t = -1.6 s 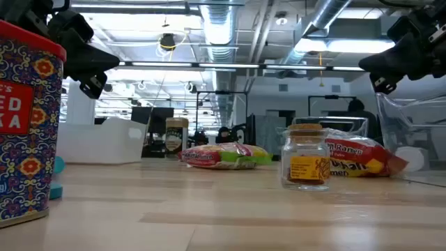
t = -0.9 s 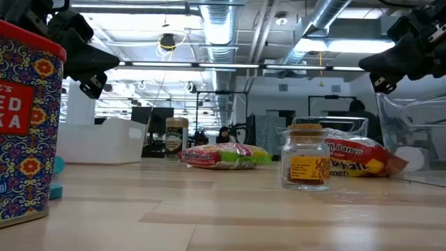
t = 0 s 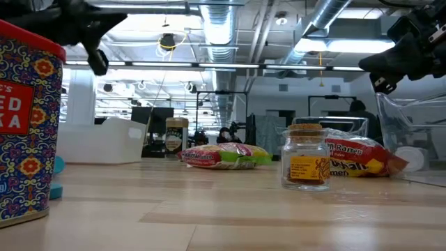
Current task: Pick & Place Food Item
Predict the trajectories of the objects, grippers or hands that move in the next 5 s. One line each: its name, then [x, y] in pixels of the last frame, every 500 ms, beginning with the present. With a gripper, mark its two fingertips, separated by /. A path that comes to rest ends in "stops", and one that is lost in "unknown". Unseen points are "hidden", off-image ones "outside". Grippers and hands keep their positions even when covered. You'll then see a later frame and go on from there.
robot's left gripper: [130, 14]/[130, 14] outside outside outside outside outside outside outside outside stops
robot's right gripper: [360, 66]/[360, 66] [360, 66]/[360, 66] [353, 16]/[353, 16] outside outside outside/[393, 14] outside/[422, 93] [444, 126]/[396, 122] [431, 131]/[387, 125] [437, 141]/[388, 138] [435, 156]/[388, 152]

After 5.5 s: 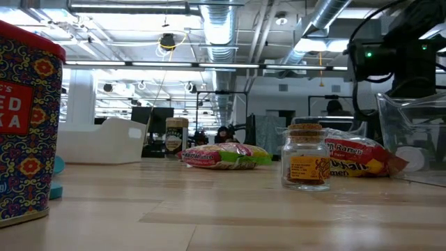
white-capped spice bottle: [411, 158] [411, 158] [406, 138] [388, 108] [351, 63] [325, 52] [311, 69] [308, 98] [308, 105] [306, 105] [308, 116]
robot's right gripper: [435, 166]/[390, 161] [422, 165]/[394, 161] [427, 153]/[399, 151] [400, 91]/[381, 93] [344, 39]/[341, 47] [309, 22]/[312, 30] [306, 46]/[310, 53] [301, 71]/[302, 77] [306, 81]/[304, 88] [305, 77]/[303, 82] [307, 93]/[303, 97]

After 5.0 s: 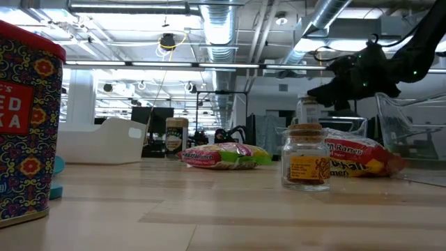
white-capped spice bottle: [308, 116] [307, 124] [307, 132] [306, 135] [305, 138] stops
robot's left gripper: outside outside outside outside outside outside outside outside outside [169, 12]/[181, 2] [129, 69]/[143, 71]
robot's right gripper: [307, 93]/[303, 97] [304, 103]/[300, 105] [305, 111]/[302, 113] [301, 114]/[297, 117] [299, 114]/[296, 121] [300, 84]/[297, 97] [324, 5]/[309, 30] outside outside outside outside

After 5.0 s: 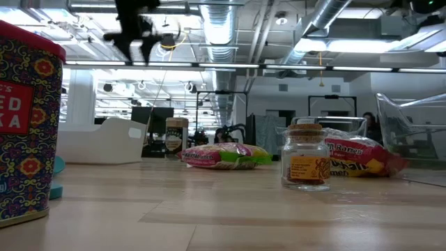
robot's left gripper: [129, 69]/[143, 71] [108, 112]/[124, 115] [101, 133]/[115, 135] [106, 140]/[116, 140] [106, 140]/[114, 140] [102, 139]/[109, 140] [100, 139]/[109, 140] [103, 140]/[112, 141] [104, 142]/[112, 143] [111, 137]/[119, 136] [131, 133]/[137, 133]

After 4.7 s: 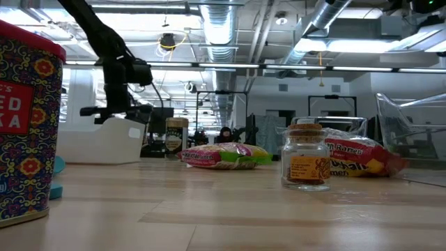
clear and blue plastic packet: hidden hidden hidden hidden hidden hidden hidden [138, 121] [142, 129] [148, 140] [153, 149]
robot's left gripper: [119, 138]/[126, 138] [132, 135]/[139, 136] [125, 145]/[131, 146] [123, 146]/[129, 148] [119, 151]/[125, 153] [125, 152]/[125, 152] [132, 146]/[132, 146] [142, 113]/[142, 113] [146, 90]/[146, 90] [152, 61]/[152, 61] [154, 72]/[154, 72]

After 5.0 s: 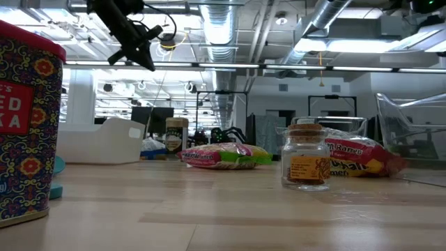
clear and blue plastic packet: [153, 149] [153, 149] [153, 149] [153, 149] [153, 149] [153, 149] [153, 149] [153, 150] [153, 150] [154, 142] [165, 110]
robot's left gripper: [154, 72]/[154, 72] [148, 78]/[151, 77] [150, 111]/[164, 109] [145, 134]/[159, 134] [141, 138]/[154, 139] [140, 138]/[150, 140] [141, 139]/[152, 139] [140, 143]/[151, 143] [145, 143]/[146, 143] [151, 134]/[151, 134] [162, 97]/[162, 97]

